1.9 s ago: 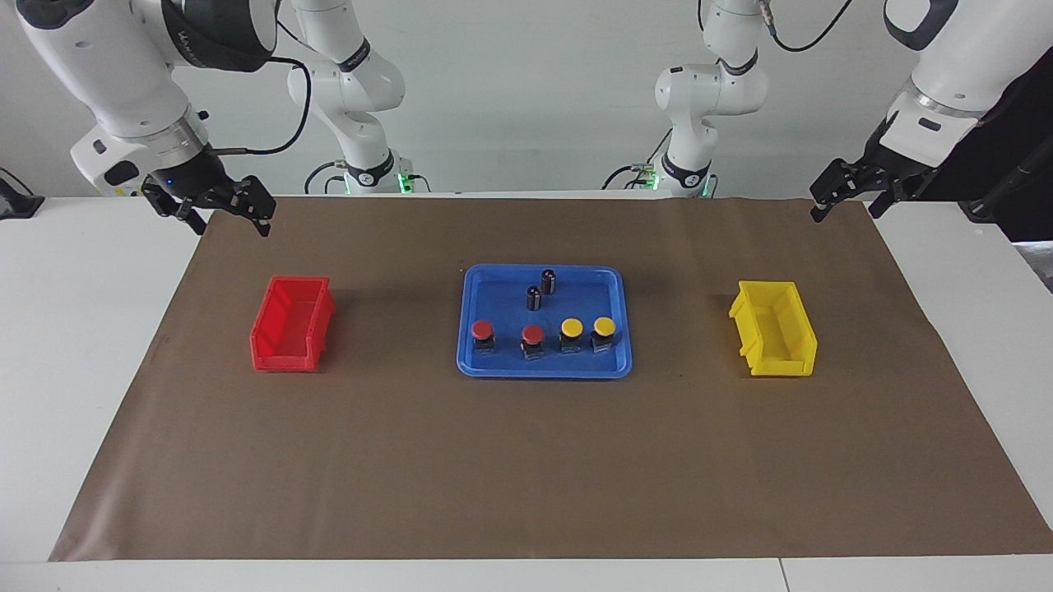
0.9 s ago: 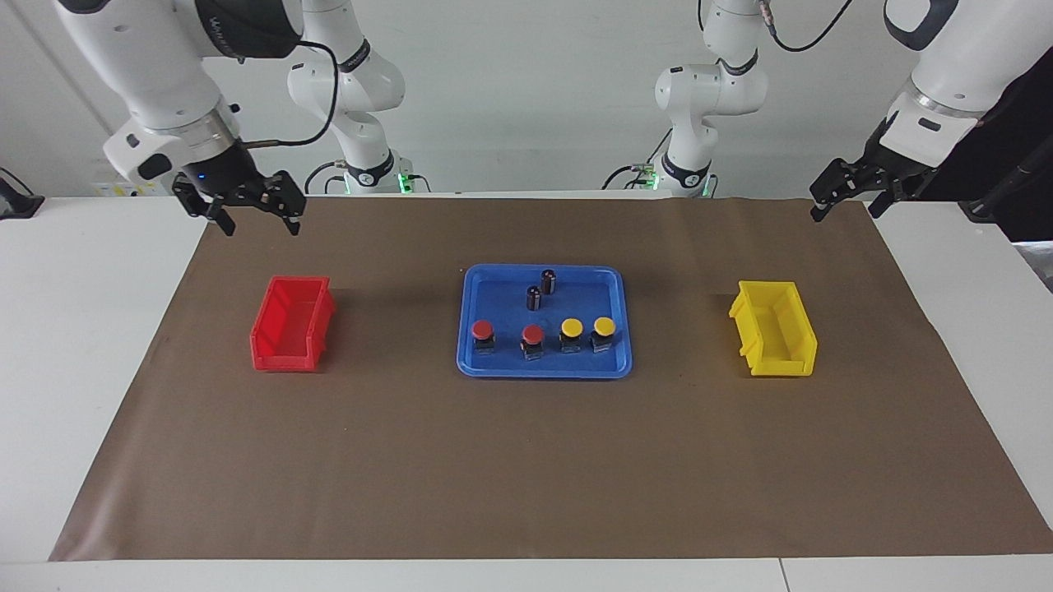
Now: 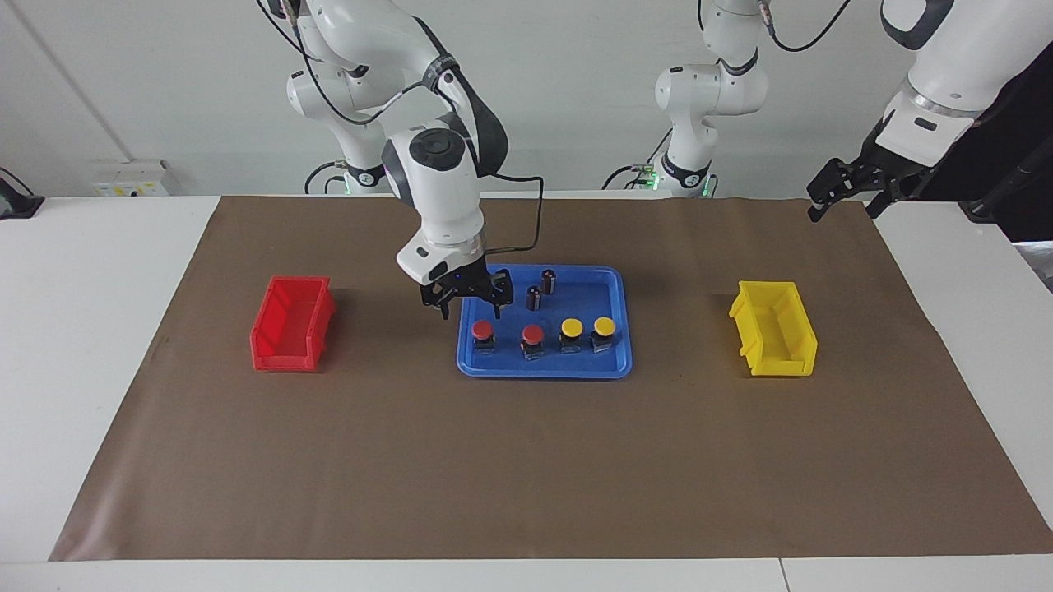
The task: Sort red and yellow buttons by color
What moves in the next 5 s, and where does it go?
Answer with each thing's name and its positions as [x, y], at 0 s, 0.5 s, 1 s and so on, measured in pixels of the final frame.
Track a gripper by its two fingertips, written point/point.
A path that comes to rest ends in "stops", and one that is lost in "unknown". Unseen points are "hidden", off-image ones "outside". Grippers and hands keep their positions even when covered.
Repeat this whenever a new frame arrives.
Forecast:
red push button: [482, 335] [482, 335] [482, 335] [482, 335] [450, 329] [325, 297] [283, 294] [292, 300] stops
yellow push button: [602, 332] [602, 332] [602, 332] [602, 332] [602, 332] [602, 332] [602, 332] [602, 332] [602, 332] [602, 332] [642, 306]
robot's left gripper: [817, 217]/[871, 214] [829, 227]/[885, 224] [832, 226]/[891, 226] [831, 228]/[887, 226] [812, 225]/[870, 225] [701, 263]/[749, 261] [605, 313]/[646, 310] [604, 327]/[642, 323] [589, 327]/[626, 323] [595, 331]/[614, 328] [626, 303]/[646, 300]
robot's right gripper: [448, 317]/[496, 316] [463, 328]/[502, 327] [464, 332]/[498, 331] [466, 337]/[497, 335] [465, 337]/[486, 336] [309, 295]/[333, 293] [269, 295]/[292, 291] [276, 303]/[297, 299] [288, 305]/[309, 302] [268, 300]/[305, 293] [286, 297]/[333, 291]

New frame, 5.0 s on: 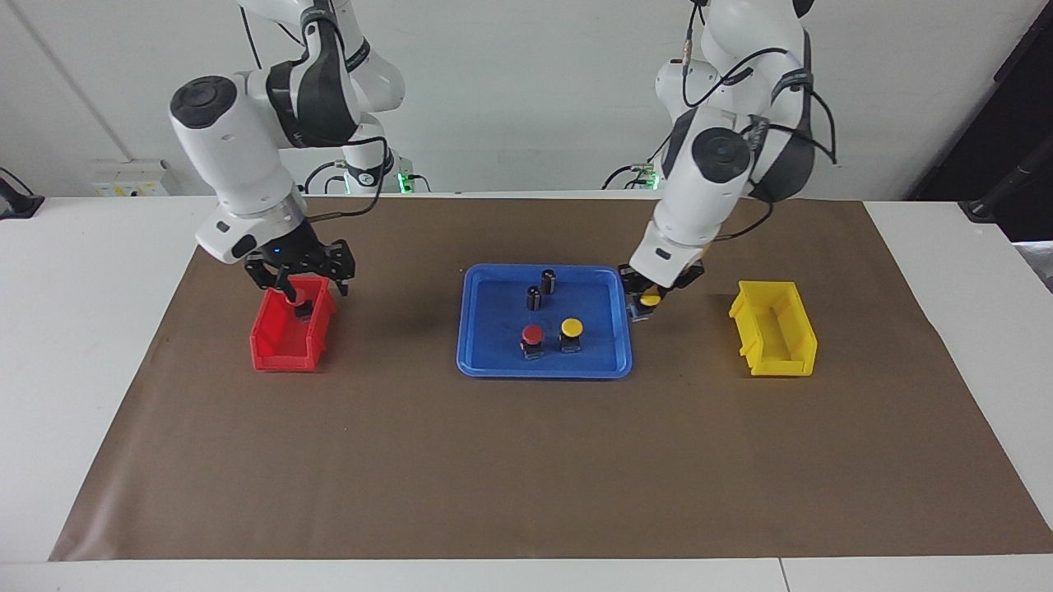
red push button: [531, 340] [531, 340] [531, 340] [531, 340] [531, 340] [484, 340] [344, 318] [280, 316] [283, 323] [288, 328] [291, 330]
yellow push button: [645, 304] [786, 292] [795, 305] [779, 310] stops
robot's left gripper: [634, 301]/[654, 298] [790, 285]/[811, 285] [794, 298]/[814, 299] [773, 304]/[792, 305] [771, 307]/[791, 307] [758, 308]/[783, 307] [764, 289]/[811, 289] [683, 293]/[732, 288] [562, 332]/[606, 326] [554, 334]/[594, 328] [562, 333]/[581, 329]
robot's right gripper: [293, 298]/[340, 292] [473, 310]/[519, 311] [515, 339]/[555, 339] [514, 343]/[549, 343] [520, 341]/[545, 341] [479, 341]/[501, 341] [285, 300]/[310, 297] [267, 316]/[291, 312] [273, 325]/[295, 321] [274, 329]/[295, 326] [278, 332]/[300, 329]

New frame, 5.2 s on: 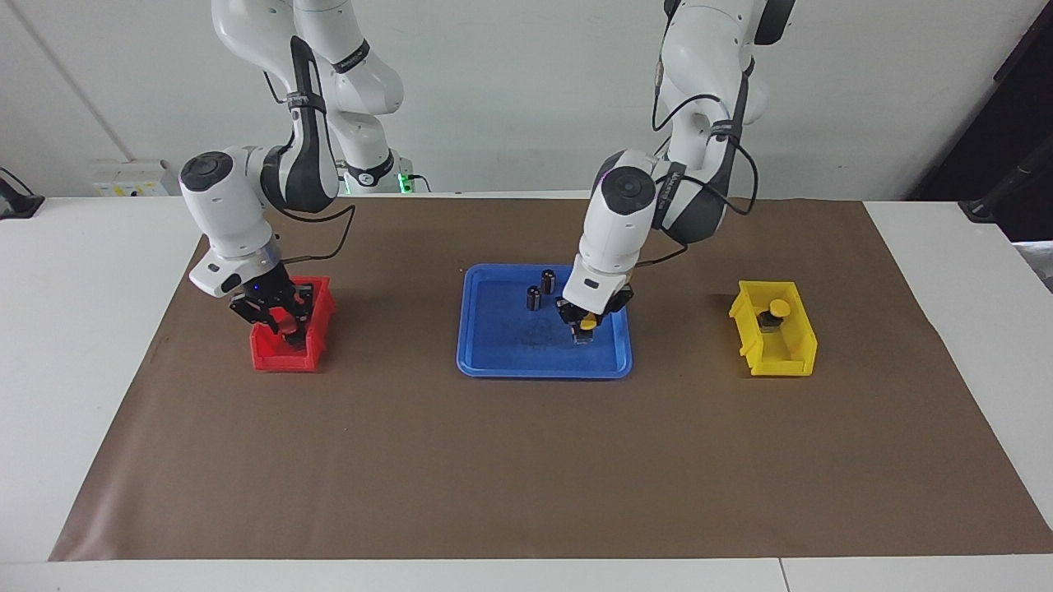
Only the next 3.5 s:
yellow push button: [584, 327] [728, 328] [811, 337] [789, 337] [784, 339] stops
robot's left gripper: [576, 329]/[595, 324] [732, 325]/[754, 323] [809, 336]/[832, 335] [786, 334]/[806, 333] [780, 335]/[800, 334] [775, 345]/[797, 344] [776, 339]/[812, 338] [806, 281]/[860, 281]
robot's right gripper: [277, 332]/[302, 328] [246, 319]/[295, 311] [224, 240]/[282, 237] [187, 214]/[247, 214] stops

